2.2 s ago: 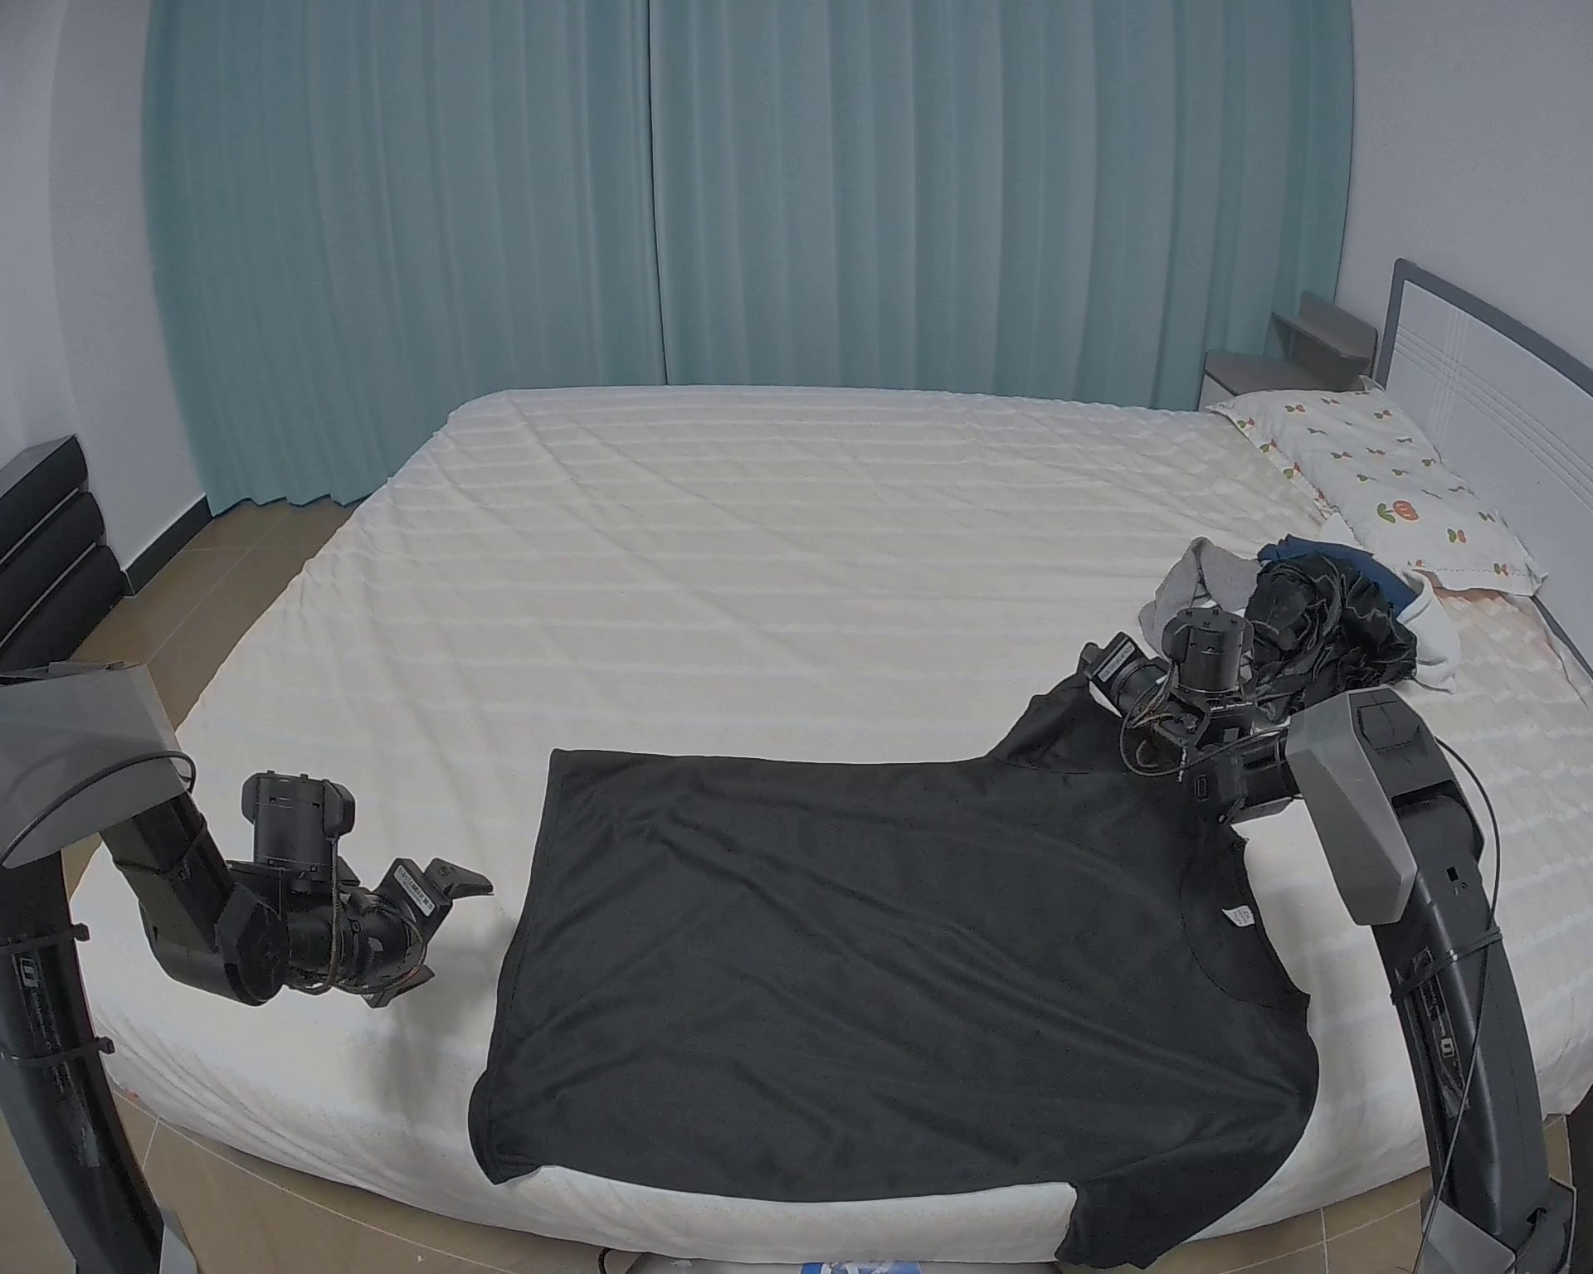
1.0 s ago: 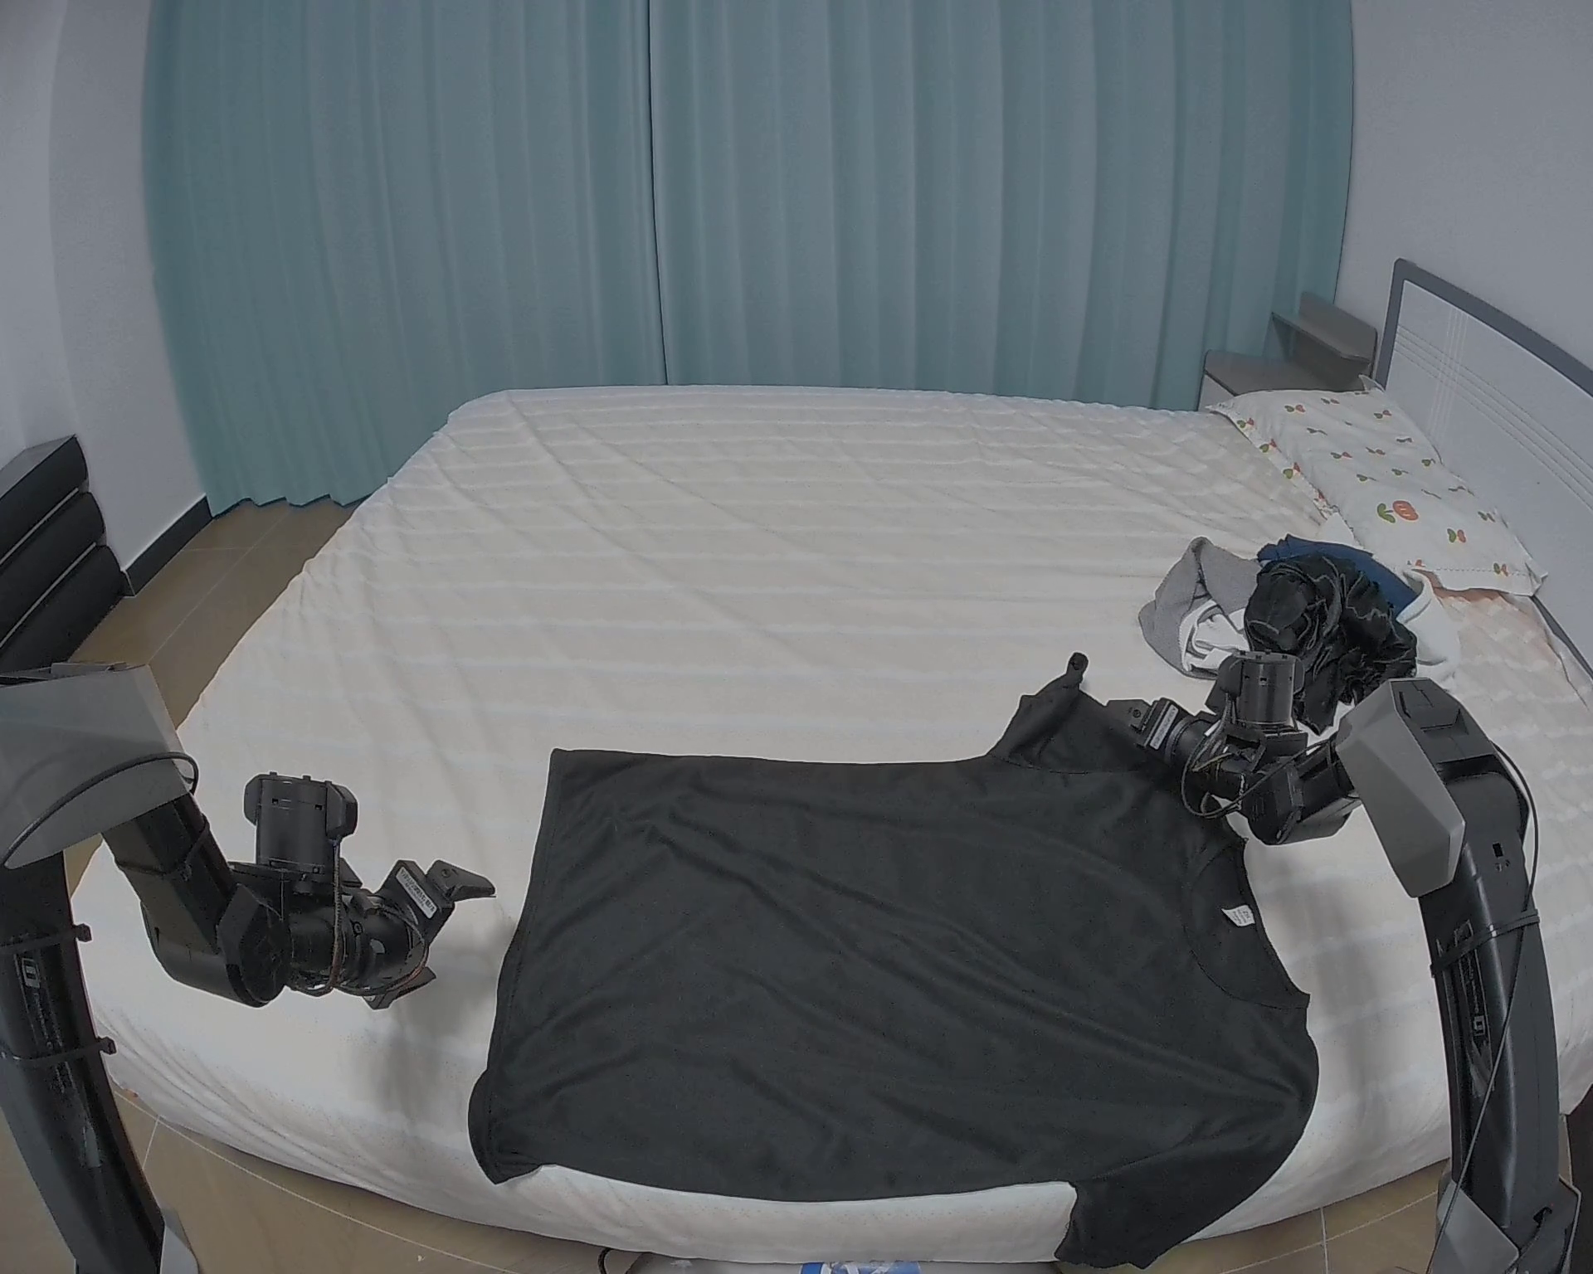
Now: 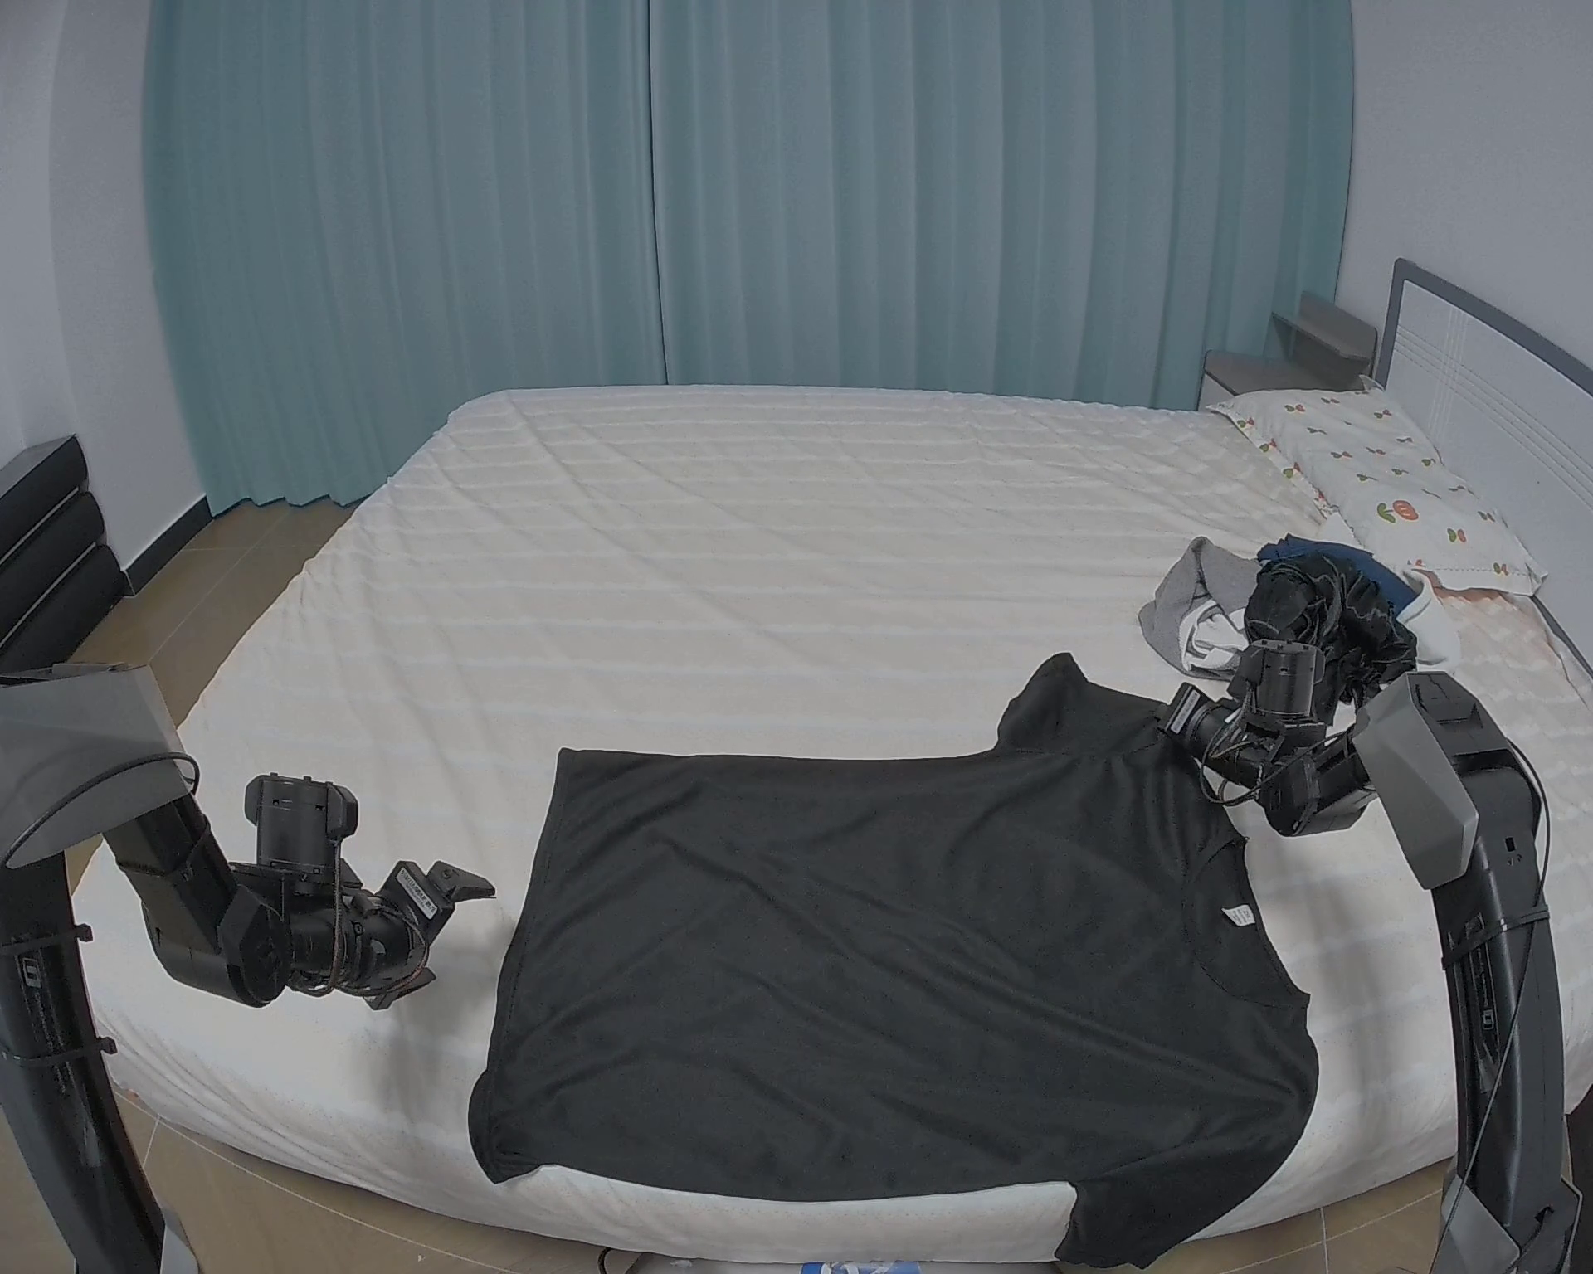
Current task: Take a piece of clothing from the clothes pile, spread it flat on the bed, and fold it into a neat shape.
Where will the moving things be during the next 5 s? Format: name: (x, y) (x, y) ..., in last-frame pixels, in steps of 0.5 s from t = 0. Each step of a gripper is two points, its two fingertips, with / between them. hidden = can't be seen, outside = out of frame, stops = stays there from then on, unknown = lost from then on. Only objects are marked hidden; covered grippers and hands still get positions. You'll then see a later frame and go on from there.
black t-shirt: (913, 968) (913, 968) (913, 968) (913, 968) (913, 968) (913, 968) (906, 963) (904, 965) (901, 946) (898, 926) (896, 906)
robot's left gripper: (431, 969)/(489, 888) (432, 968)/(489, 887) (444, 884)/(499, 799) (524, 735)/(582, 656) (549, 758)/(614, 694) (572, 770)/(619, 731) (561, 733)/(565, 729) (538, 749)/(582, 709) (502, 755)/(556, 676) (467, 891)/(526, 804) (483, 992)/(548, 910)
robot's right gripper: (1171, 696)/(1174, 698) (1156, 700)/(1196, 729) (1167, 725)/(1225, 768) (1228, 770)/(1280, 822) (1256, 796)/(1296, 863) (1255, 795)/(1296, 862) (1256, 793)/(1297, 861) (1256, 796)/(1297, 863) (1260, 813)/(1302, 881) (1238, 806)/(1285, 870) (1214, 892)/(1265, 955)

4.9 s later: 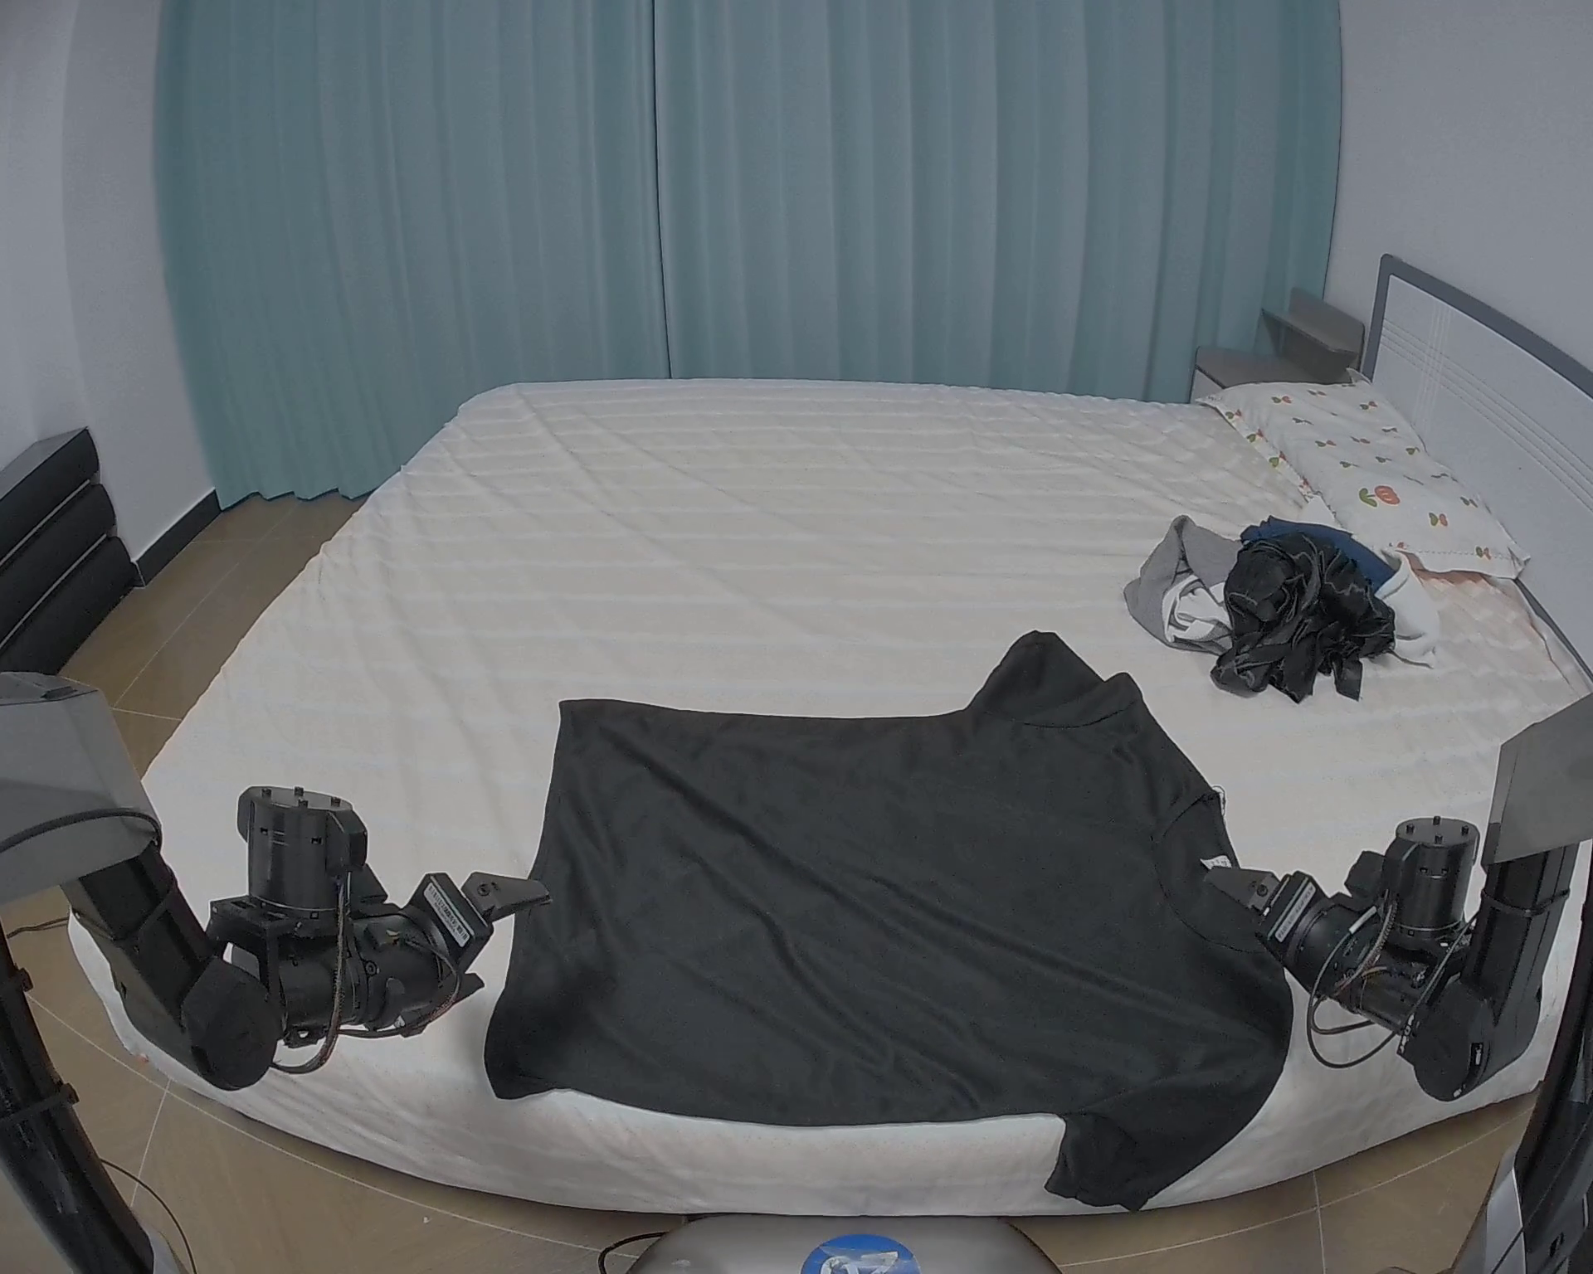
black t-shirt: (896, 911) (896, 888) (866, 896) (864, 901) (864, 901) (864, 901) (863, 901) (861, 903) (862, 899) (864, 888) (861, 881)
robot's left gripper: (480, 979)/(544, 897) (495, 1015)/(559, 932) (463, 1021)/(541, 961) (439, 1031)/(521, 991) (464, 1044)/(553, 1017) (478, 1039)/(545, 1019) (485, 1038)/(490, 1036) (491, 1019)/(495, 1016) stops
robot's right gripper: (1216, 876)/(1269, 936) (1202, 940)/(1255, 1002) (1201, 948)/(1254, 1010) (1197, 955)/(1251, 1015) (1196, 954)/(1250, 1014) (1192, 961)/(1247, 1020) (1193, 965)/(1248, 1023) (1202, 992)/(1262, 1038) (1212, 994)/(1233, 1012) (1223, 903)/(1226, 906) (1186, 863)/(1238, 907)

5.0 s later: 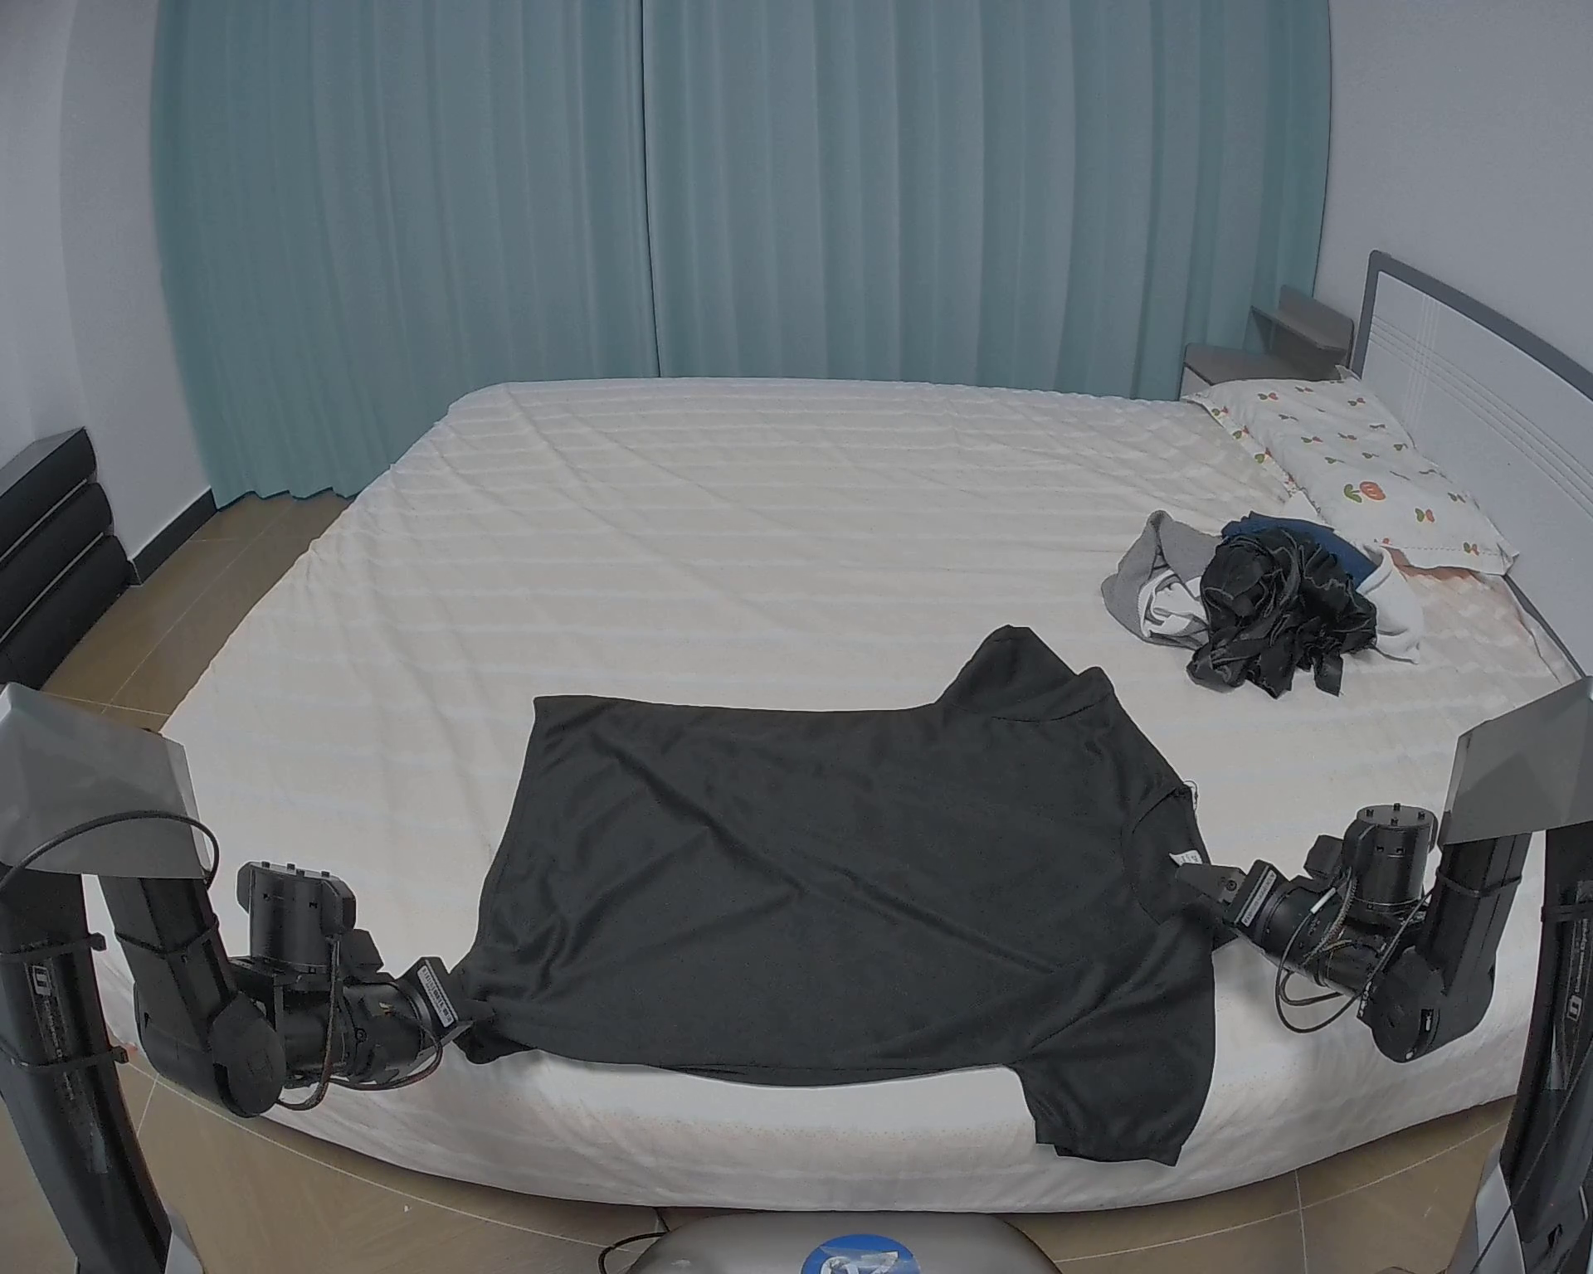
black t-shirt: (861, 881) (861, 881) (861, 881) (861, 881) (865, 880) (868, 884) (865, 902) (863, 926) (860, 938) (858, 916) (856, 887)
robot's left gripper: (485, 1012)/(489, 1009) (485, 1013)/(489, 1009) (485, 1012)/(489, 1009) (485, 1013)/(489, 1010) (484, 1011)/(488, 1008) (474, 1003)/(478, 1000) (453, 1044)/(459, 1043) (439, 1080)/(445, 1080) (432, 1113)/(438, 1113) (434, 1040)/(439, 1039) (440, 1008)/(446, 1005)
robot's right gripper: (1186, 863)/(1238, 907) (1178, 1000)/(1239, 1031) (1158, 1027)/(1219, 1053) (1187, 1037)/(1194, 1041) (1225, 1027)/(1228, 1029) (1248, 1056)/(1252, 1057) (1270, 1074)/(1273, 1075) (1281, 1104)/(1284, 1105) (1289, 1101)/(1292, 1100) (1296, 997)/(1299, 998) (1296, 941)/(1299, 942)

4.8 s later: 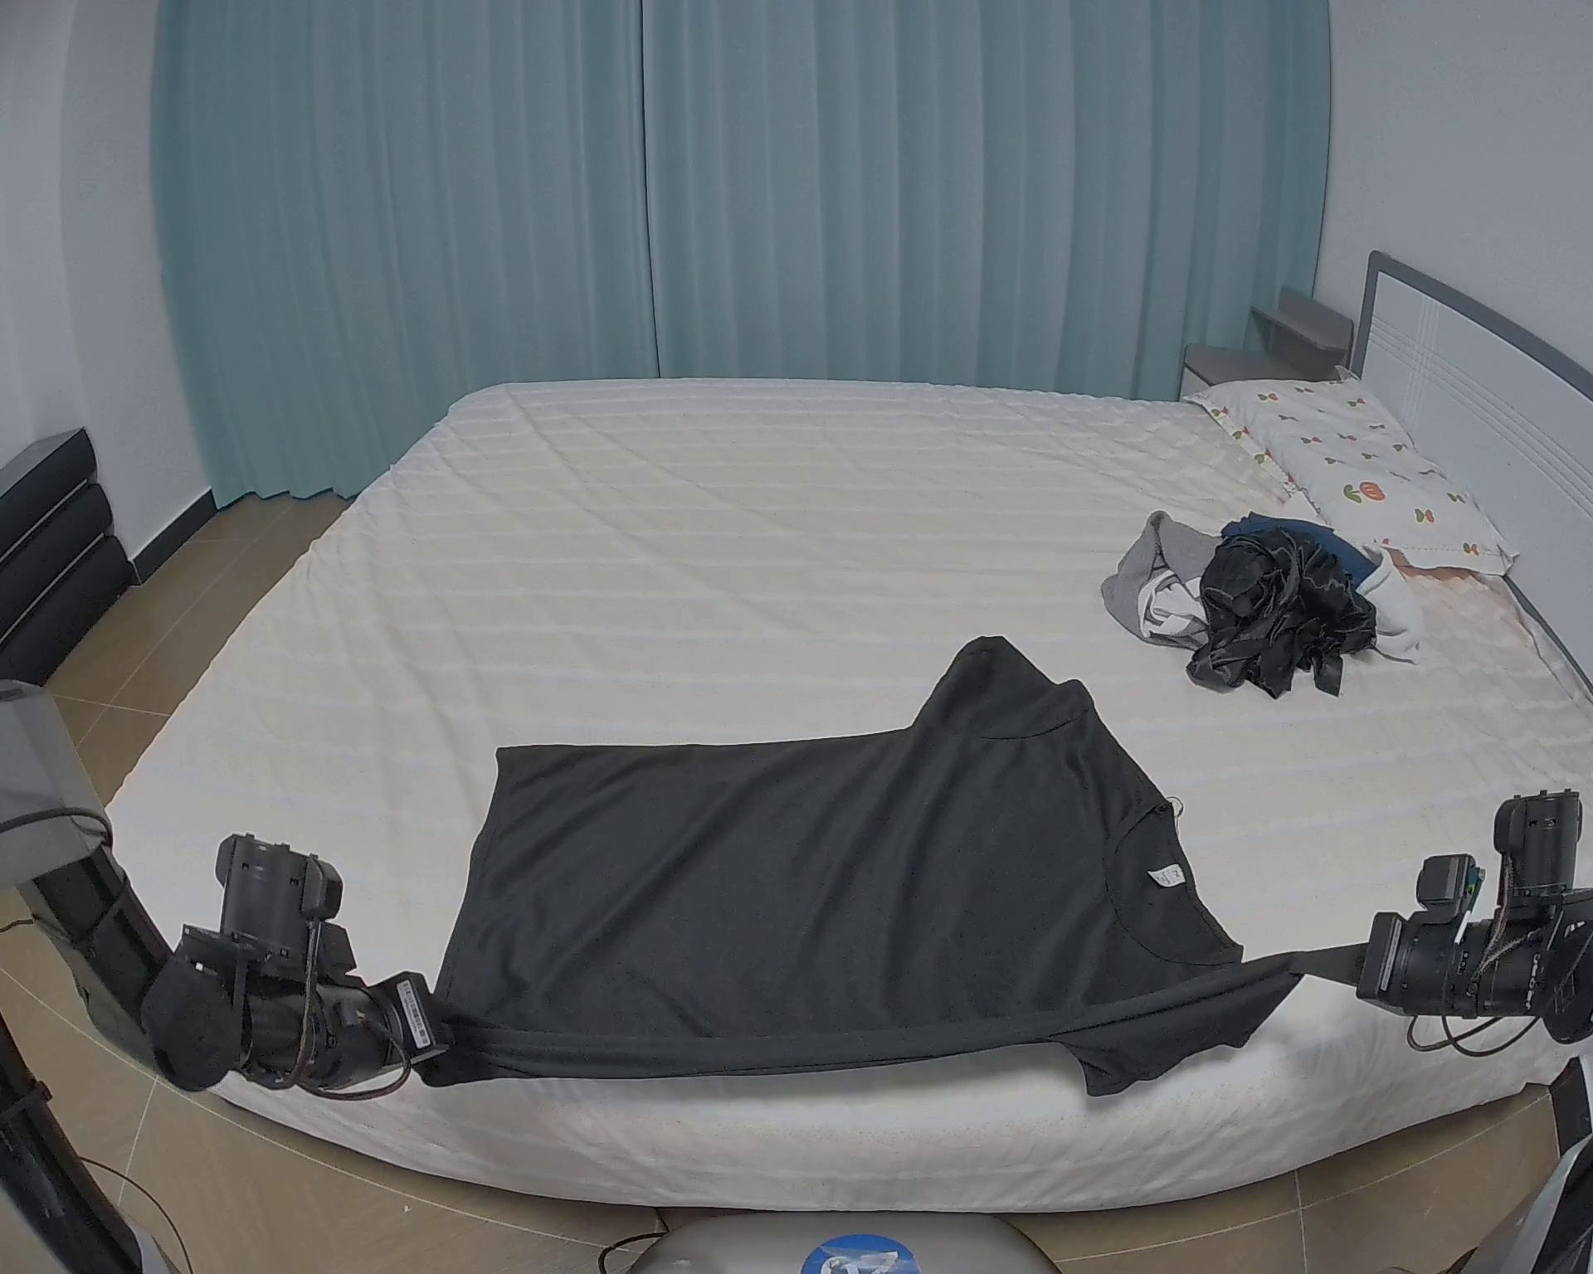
robot's left gripper: (442, 1028)/(447, 1026) (441, 976)/(447, 973) (457, 917)/(462, 912) (470, 905)/(475, 900) (487, 890)/(493, 883) (460, 913)/(520, 822) (457, 922)/(520, 832) (460, 947)/(531, 864) (485, 895)/(489, 891) (469, 845)/(472, 840) (474, 841)/(477, 835)
robot's right gripper: (1298, 950)/(1301, 952) (1293, 939)/(1296, 940) (1277, 905)/(1280, 907) (1242, 892)/(1245, 894) (1212, 864)/(1215, 866) (1182, 854)/(1224, 890) (1225, 864)/(1271, 934) (1237, 876)/(1278, 947) (1226, 905)/(1269, 974) stops

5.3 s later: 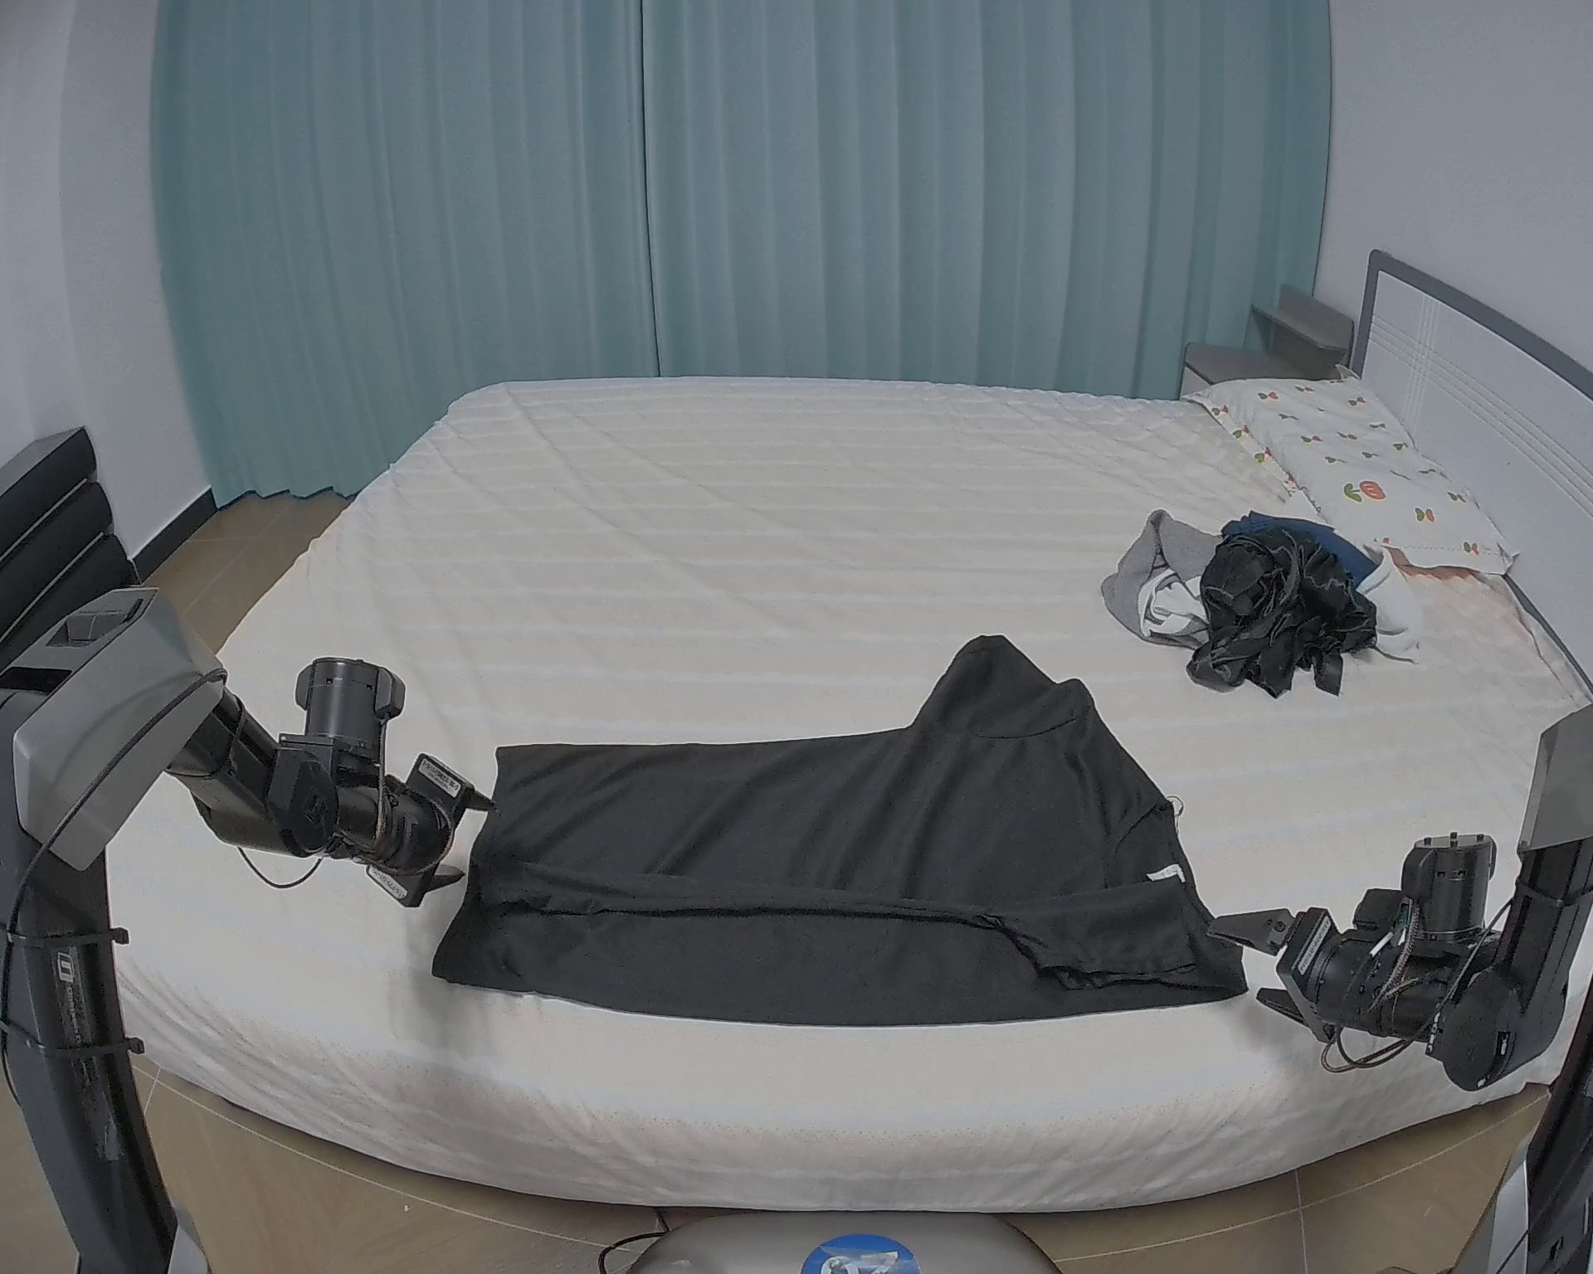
robot's left gripper: (455, 874)/(493, 799) (458, 898)/(510, 802) (503, 926)/(574, 840) (507, 888)/(570, 802) (476, 835)/(512, 738) (456, 865)/(504, 771) (434, 931)/(497, 842) (431, 988)/(496, 902) (448, 969)/(496, 911) (456, 959)/(460, 955) (448, 955)/(452, 951)
robot's right gripper: (1219, 920)/(1264, 986) (1223, 914)/(1267, 979) (1219, 923)/(1264, 987) (1216, 923)/(1261, 987) (1213, 928)/(1259, 991) (1213, 930)/(1259, 994) (1212, 934)/(1258, 996) (1191, 958)/(1242, 1017) (1183, 972)/(1235, 1029) (1165, 959)/(1221, 1018) (1167, 925)/(1215, 980)

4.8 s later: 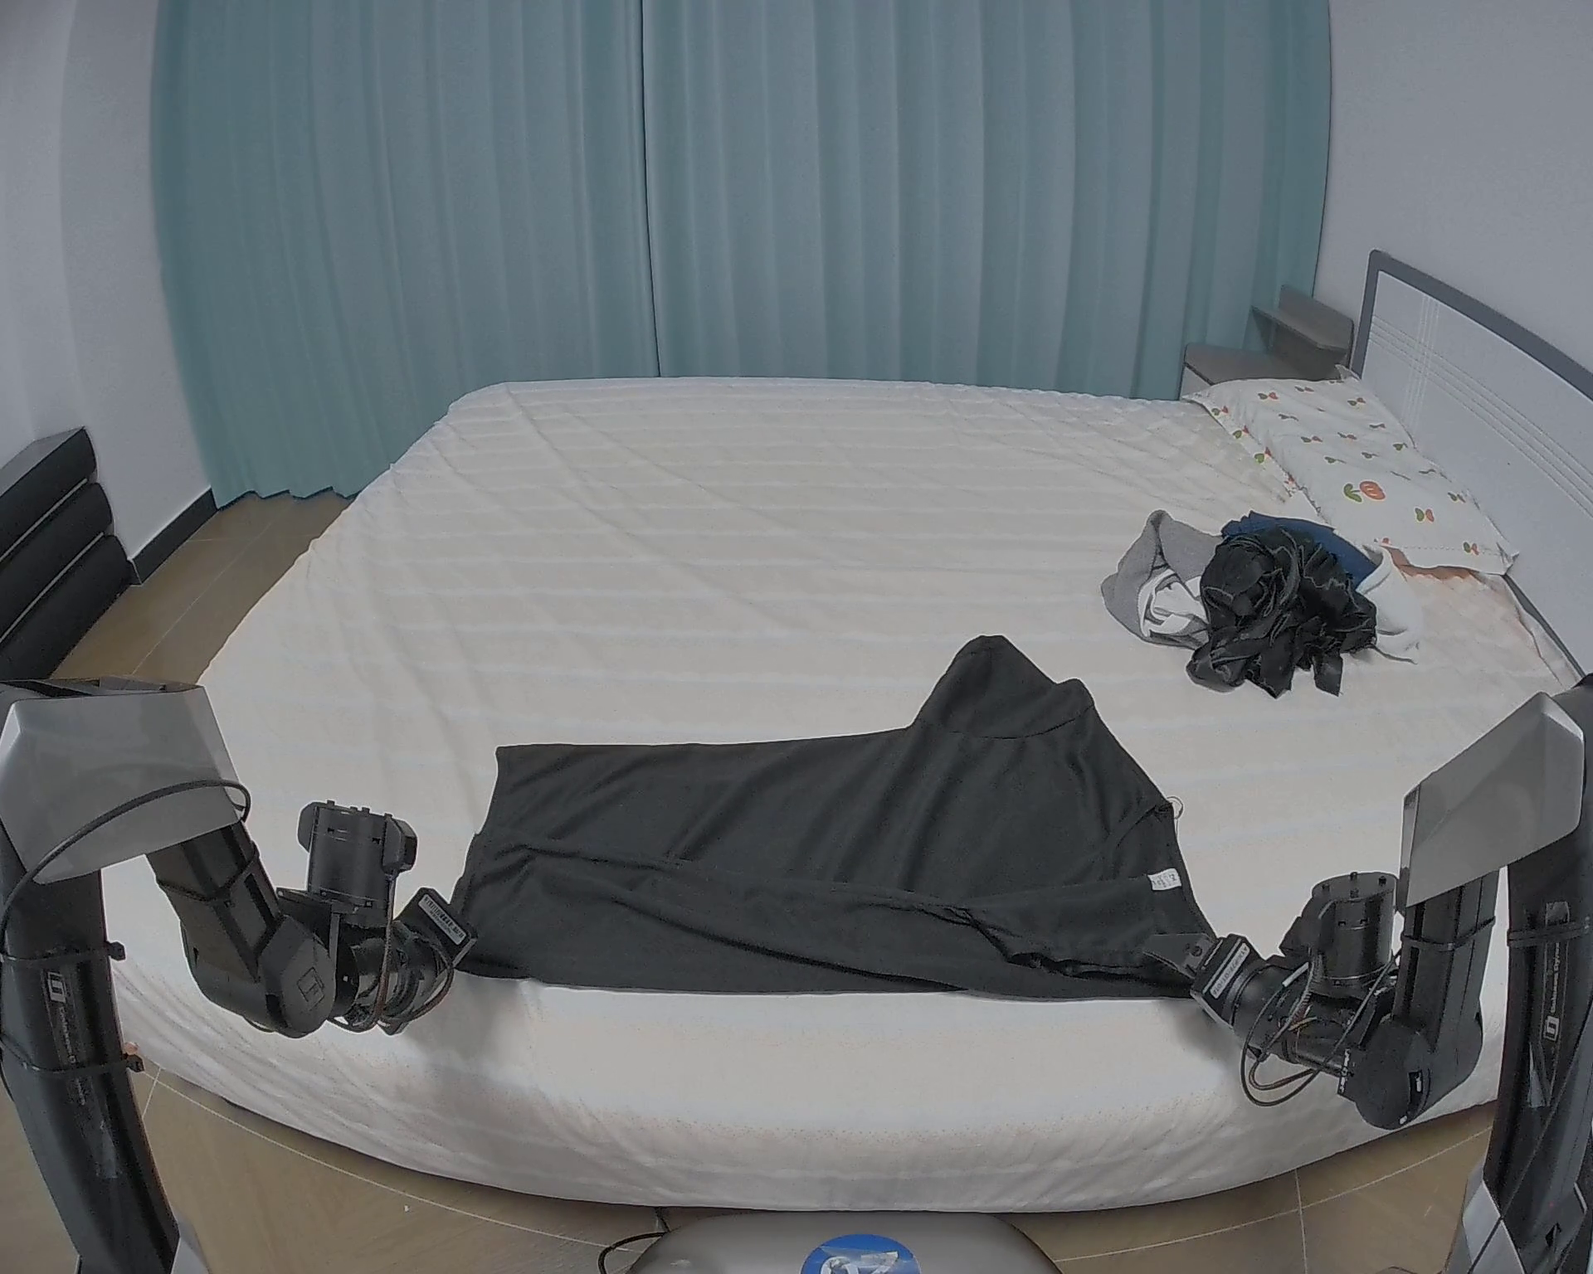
black t-shirt: (854, 856) (853, 861) (852, 865) (849, 877) (846, 890) (844, 903) stops
robot's left gripper: (449, 955)/(453, 951) (448, 960)/(451, 956) (431, 969)/(436, 966) (415, 990)/(420, 986) (385, 1026)/(447, 992) (346, 998)/(426, 938) (393, 899)/(463, 832) (469, 882)/(541, 832) (460, 891)/(534, 842) (486, 884)/(505, 872) (461, 880)/(465, 877)
robot's right gripper: (1154, 934)/(1210, 996) (1198, 948)/(1201, 952) (1228, 948)/(1232, 953) (1239, 986)/(1244, 990) (1212, 1016)/(1252, 1036) (1224, 946)/(1292, 989) (1189, 896)/(1249, 939) (1153, 910)/(1213, 948) (1154, 922)/(1215, 960) (1152, 920)/(1212, 957) (1146, 908)/(1206, 945)

